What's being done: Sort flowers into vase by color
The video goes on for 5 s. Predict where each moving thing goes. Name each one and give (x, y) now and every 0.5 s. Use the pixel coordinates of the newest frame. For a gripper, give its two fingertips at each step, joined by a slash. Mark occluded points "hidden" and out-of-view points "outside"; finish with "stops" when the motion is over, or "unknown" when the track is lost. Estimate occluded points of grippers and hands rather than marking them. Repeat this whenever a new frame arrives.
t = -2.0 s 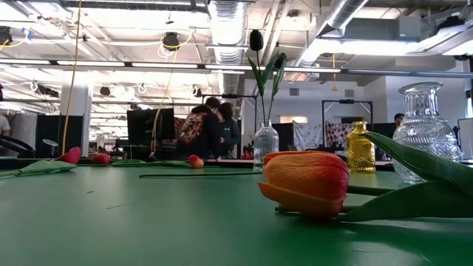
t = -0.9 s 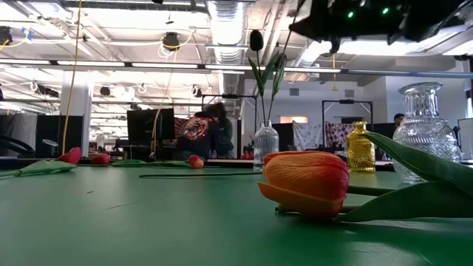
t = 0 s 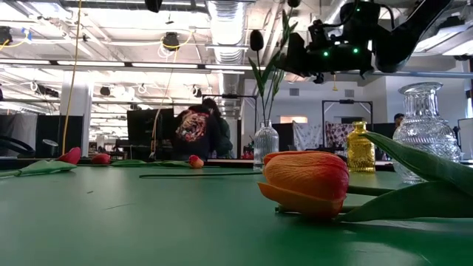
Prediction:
dark purple tulip: (281, 55) (278, 66) (278, 77) (278, 88) (278, 95) stops
orange tulip: (253, 173) (253, 173) (253, 173) (253, 173) (253, 173) (253, 173) (253, 173) (253, 173) (256, 164) (266, 109) (241, 21)
robot's left gripper: outside outside outside outside outside (204, 39)/(203, 29) (246, 115)/(246, 113) (254, 170)/(257, 171) (251, 179)/(252, 179) (264, 113)/(264, 113) (251, 7)/(251, 7)
robot's right gripper: (274, 64)/(274, 64) (273, 78)/(273, 78) (268, 92)/(269, 93) (271, 90)/(277, 92) (290, 86)/(296, 89) (308, 71)/(310, 80) (337, 49)/(336, 68) (350, 53)/(349, 71) (349, 61)/(349, 77) (336, 47)/(337, 66) outside/(293, 17)

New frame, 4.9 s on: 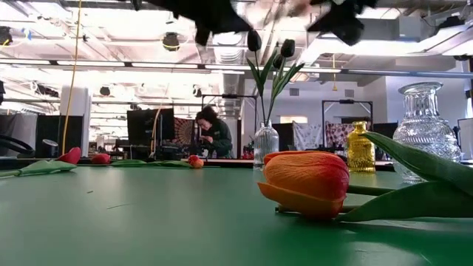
orange tulip: (253, 24) (194, 7) (192, 6) (197, 7) (203, 9) (205, 7) (209, 12) (220, 11) (318, 21) (348, 48) (353, 64)
robot's left gripper: (251, 29)/(251, 29) outside outside outside outside outside outside outside (241, 9)/outside (240, 12)/(243, 0) (239, 14)/(243, 3)
robot's right gripper: (308, 3)/(305, 30) outside outside outside outside outside outside outside (314, 1)/(314, 3) (343, 46)/(344, 47) (348, 55)/(349, 55)

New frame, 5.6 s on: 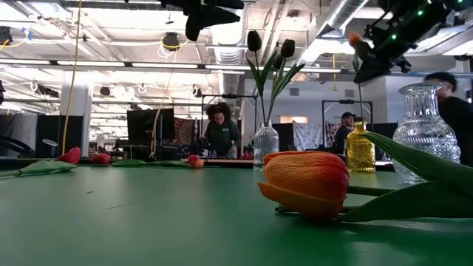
orange tulip: (359, 84) (359, 94) (360, 105) (360, 109) stops
orange tulip: (392, 188) (392, 188) (392, 188) (392, 188) (392, 188) (392, 188) (392, 188) (392, 188) (392, 188) (393, 188) (407, 152)
robot's left gripper: (238, 18)/(242, 8) (238, 18)/(242, 8) (231, 35)/(233, 24) (209, 64)/(210, 57) (209, 64)/(210, 57) (212, 62)/(211, 56) (217, 59)/(217, 52) (217, 60)/(217, 54) (216, 61)/(216, 55) (216, 61)/(216, 55) (210, 67)/(210, 62)
robot's right gripper: (352, 82)/(355, 82) (357, 95)/(369, 99) (358, 76)/(367, 89) (355, 7)/(354, 38) outside outside outside outside outside outside outside

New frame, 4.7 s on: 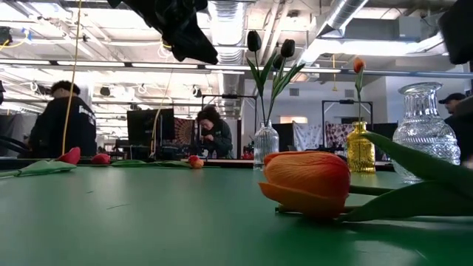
orange tulip: (393, 188) (428, 85) (415, 18) (372, 29) (347, 46) (349, 60) (345, 72) (348, 85) (352, 105) stops
robot's left gripper: (215, 62)/(215, 56) (210, 68)/(210, 63) (215, 63)/(215, 58) (214, 63)/(215, 57) (213, 66)/(216, 60) (212, 67)/(216, 61) (211, 68)/(216, 62) (211, 68)/(215, 62) (206, 73)/(210, 67) (195, 83)/(198, 79) (168, 106)/(172, 105)
robot's right gripper: outside outside outside (348, 13)/(348, 14) (342, 51)/(342, 51) (346, 60)/(346, 60) (340, 73)/(341, 73) (343, 81)/(345, 81) (343, 90)/(348, 90) (336, 80)/(345, 82) (331, 56)/(334, 68)

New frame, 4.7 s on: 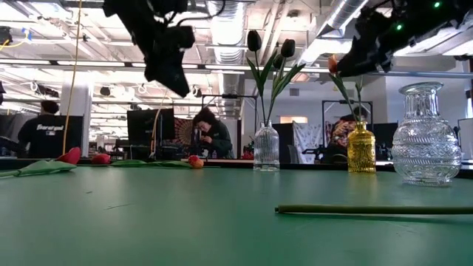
orange tulip: (154, 164) (154, 164) (154, 164) (154, 164) (152, 164) (164, 120) (181, 37) hidden hidden hidden hidden
robot's left gripper: (183, 96)/(187, 93) (161, 116)/(165, 115) (142, 159)/(144, 160) (147, 163)/(148, 164) (148, 167)/(149, 167) (168, 119)/(169, 119) (193, 39)/(193, 39) outside outside outside outside
robot's right gripper: (331, 69)/(338, 75) (332, 57)/(334, 71) (324, 75)/(326, 89) (319, 87)/(321, 101) (315, 81)/(318, 96) (302, 56)/(304, 76) outside/(283, 20) outside outside outside outside

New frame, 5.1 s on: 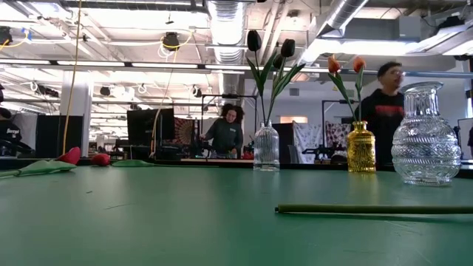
orange tulip: hidden hidden (299, 16) (328, 33) (352, 55) (354, 65) (350, 79) (355, 107) stops
robot's right gripper: outside outside outside (330, 28)/(331, 29) (346, 62)/(347, 62) (348, 73)/(349, 73) (344, 86)/(346, 86) (346, 81)/(356, 82) (336, 62)/(344, 68) (330, 18)/(330, 35) outside

